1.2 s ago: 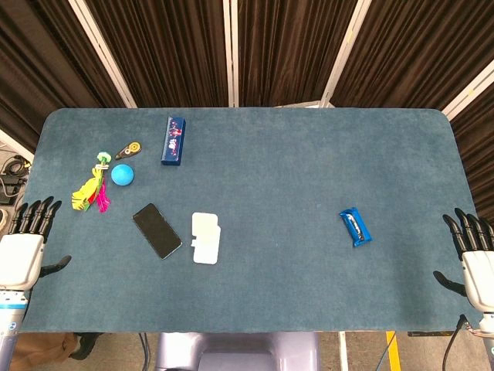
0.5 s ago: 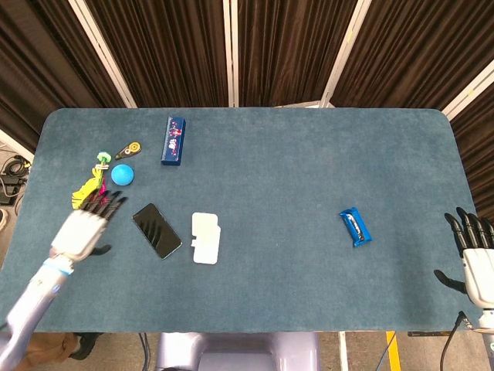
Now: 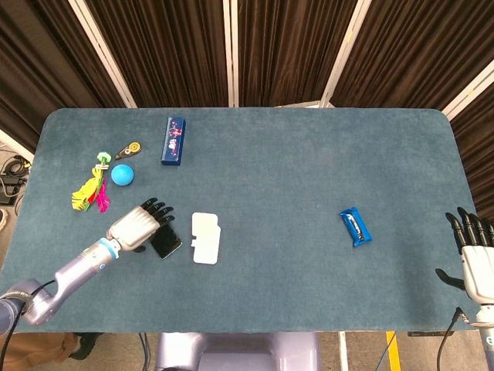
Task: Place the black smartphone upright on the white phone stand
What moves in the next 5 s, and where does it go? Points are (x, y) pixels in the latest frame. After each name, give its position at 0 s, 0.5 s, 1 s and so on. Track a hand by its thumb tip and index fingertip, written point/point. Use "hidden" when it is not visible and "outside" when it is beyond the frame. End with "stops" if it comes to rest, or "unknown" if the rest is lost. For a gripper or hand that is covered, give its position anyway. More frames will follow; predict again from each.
black smartphone: (157, 231) (157, 231) (156, 233) (157, 216) (180, 200) (202, 212) (205, 217) stops
left robot hand: (144, 248)/(174, 218) (147, 250)/(175, 224) (150, 248)/(175, 226) (153, 233)/(178, 213) (171, 210)/(195, 198) (188, 217)/(215, 205) (190, 221)/(221, 210) (188, 220)/(218, 209) (188, 224)/(223, 212) (186, 223)/(232, 215) (182, 219)/(221, 200)
right robot hand: (436, 270)/(447, 214) (437, 270)/(448, 213) (437, 270)/(448, 213) (437, 270)/(448, 213) (439, 270)/(453, 213) (442, 270)/(458, 213) stops

